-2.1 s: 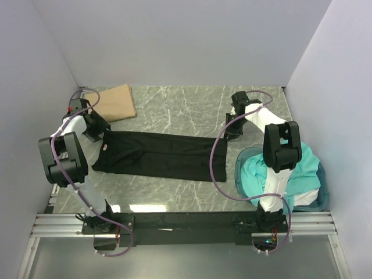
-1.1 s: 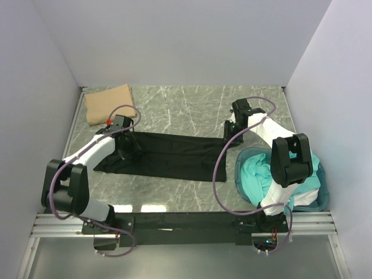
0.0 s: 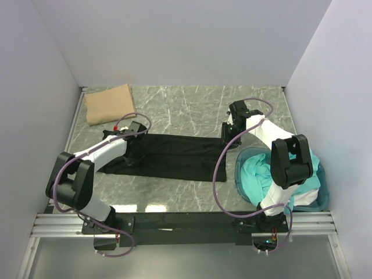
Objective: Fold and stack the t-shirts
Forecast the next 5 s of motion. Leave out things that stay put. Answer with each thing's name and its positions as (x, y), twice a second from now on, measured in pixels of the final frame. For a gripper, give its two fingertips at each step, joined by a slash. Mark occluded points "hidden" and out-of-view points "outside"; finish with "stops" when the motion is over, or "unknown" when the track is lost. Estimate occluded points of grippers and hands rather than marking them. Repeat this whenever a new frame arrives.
robot's left gripper: (136, 163)/(136, 163) (135, 162)/(135, 162) (134, 165)/(137, 164) (124, 159)/(134, 151) (103, 169)/(110, 159) (106, 166)/(113, 157) (107, 164)/(113, 156) (108, 164)/(113, 158) (111, 162)/(112, 161) (112, 162)/(112, 162) (109, 164)/(109, 163)
robot's right gripper: (220, 149)/(224, 149) (218, 149)/(222, 150) (217, 150)/(222, 150) (211, 150)/(215, 150) (180, 152)/(184, 151) (146, 162)/(150, 161) (132, 166)/(138, 164) (134, 168)/(139, 165) (138, 167)/(138, 167) (143, 169)/(143, 169) (142, 169)/(142, 169)

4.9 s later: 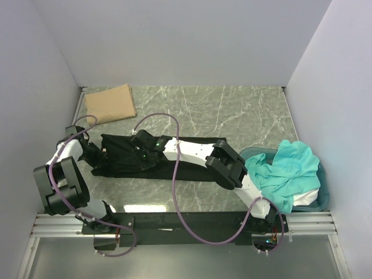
black t-shirt: (162, 158) (162, 158) (162, 158) (162, 158) (162, 157) (165, 158) (167, 159) (174, 159) (178, 158) (185, 164) (186, 166)
robot's left gripper: (110, 163)/(110, 163) (103, 167)/(107, 161) (116, 153)/(121, 148) (125, 155)/(129, 150) (126, 152)/(130, 148) (131, 148)/(136, 145) (139, 142)/(145, 140) (154, 128)/(159, 127) (168, 122)/(173, 121) (178, 128)/(183, 129) (169, 131)/(173, 130)
robot's right gripper: (142, 169)/(142, 169) (143, 165)/(146, 163) (184, 145)/(188, 144) (201, 146)/(204, 145) (204, 150)/(206, 150) (204, 163)/(207, 163) (196, 178)/(198, 178) (196, 187)/(199, 187) (192, 187)/(195, 187) stops

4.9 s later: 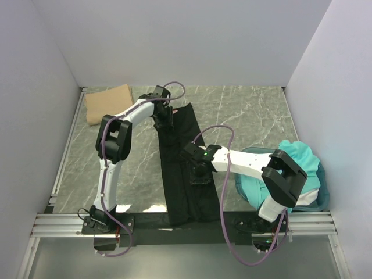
black t-shirt: (187, 166) (185, 161) (182, 149) (180, 143) stops
robot's left gripper: (169, 131)/(174, 130) (168, 126)/(172, 125) (168, 115)/(173, 114) (170, 108)/(178, 106) (165, 93)/(176, 90) (146, 143)/(159, 140) (144, 175)/(156, 170) (150, 183)/(162, 177) (154, 189)/(165, 185) (153, 189)/(159, 186) (158, 187)/(158, 187)
robot's right gripper: (193, 186)/(196, 186) (191, 188)/(194, 188) (183, 176)/(186, 175) (179, 165)/(183, 165) (184, 165)/(188, 165) (204, 182)/(208, 183) (203, 186)/(208, 186) (203, 189)/(207, 189) (202, 191)/(202, 191) stops

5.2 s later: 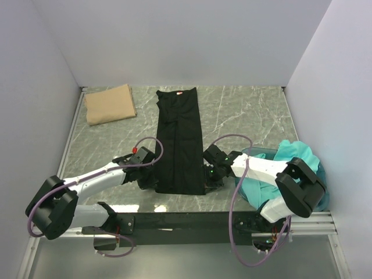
black t-shirt: (180, 142) (180, 138) (180, 132) (179, 127) (179, 124) (178, 121) stops
robot's left gripper: (157, 187)/(157, 187) (163, 171)/(163, 171) (163, 159)/(163, 159) (160, 143)/(160, 143) (157, 129)/(157, 129) (159, 124)/(159, 124) (150, 117)/(162, 112) (148, 136)/(160, 131) (151, 147)/(162, 143) stops
robot's right gripper: (204, 191)/(204, 191) (203, 179)/(203, 179) (201, 162)/(201, 162) (199, 142)/(199, 142) (199, 127)/(199, 127) (200, 124)/(200, 124) (197, 115)/(202, 116) (201, 132)/(206, 133) (198, 149)/(202, 150) stops

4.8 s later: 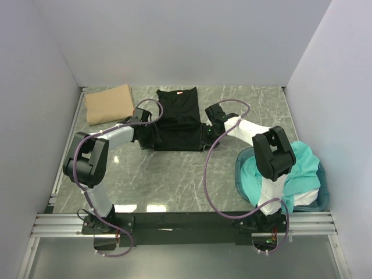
black t-shirt: (178, 120) (178, 120) (178, 120) (178, 120) (176, 129) (174, 145) (175, 154) (177, 159) (179, 155) (179, 152) (179, 147)
robot's left gripper: (153, 147)/(162, 143) (156, 148)/(160, 146) (159, 147)/(159, 147) (157, 141)/(157, 141) (152, 147)/(152, 147) (148, 164)/(148, 164) (148, 176)/(148, 176) (153, 179)/(153, 179) (154, 166)/(154, 166) (154, 156)/(154, 156) (153, 144)/(153, 144)
robot's right gripper: (199, 148)/(205, 149) (197, 150)/(202, 151) (198, 149)/(198, 149) (201, 144)/(201, 144) (198, 149)/(198, 149) (199, 165)/(199, 165) (204, 175)/(204, 175) (205, 171)/(205, 171) (204, 150)/(204, 150) (201, 136)/(201, 136) (199, 125)/(199, 125)

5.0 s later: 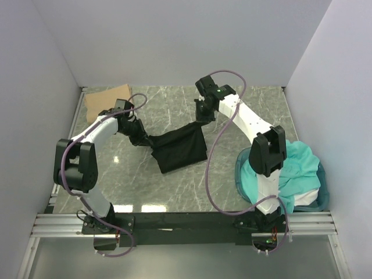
black t-shirt: (179, 147) (179, 146) (178, 145) (178, 145) (177, 145) (177, 145) (176, 144) (167, 136) (153, 123) (139, 111) (129, 106)
robot's left gripper: (153, 145)/(153, 145) (150, 141)/(150, 141) (140, 142)/(151, 132) (144, 156)/(154, 147) (149, 158)/(158, 150) (153, 156)/(161, 147) (161, 152)/(161, 152) (150, 136)/(150, 136) (141, 122)/(141, 122) (127, 103)/(127, 103) (115, 99)/(115, 99)
robot's right gripper: (199, 125)/(199, 125) (196, 123)/(196, 123) (190, 122)/(201, 122) (188, 139)/(198, 138) (186, 147)/(196, 146) (187, 152)/(197, 152) (187, 152)/(196, 152) (189, 151)/(199, 150) (191, 146)/(202, 145) (194, 149)/(204, 147) (193, 150)/(203, 148)

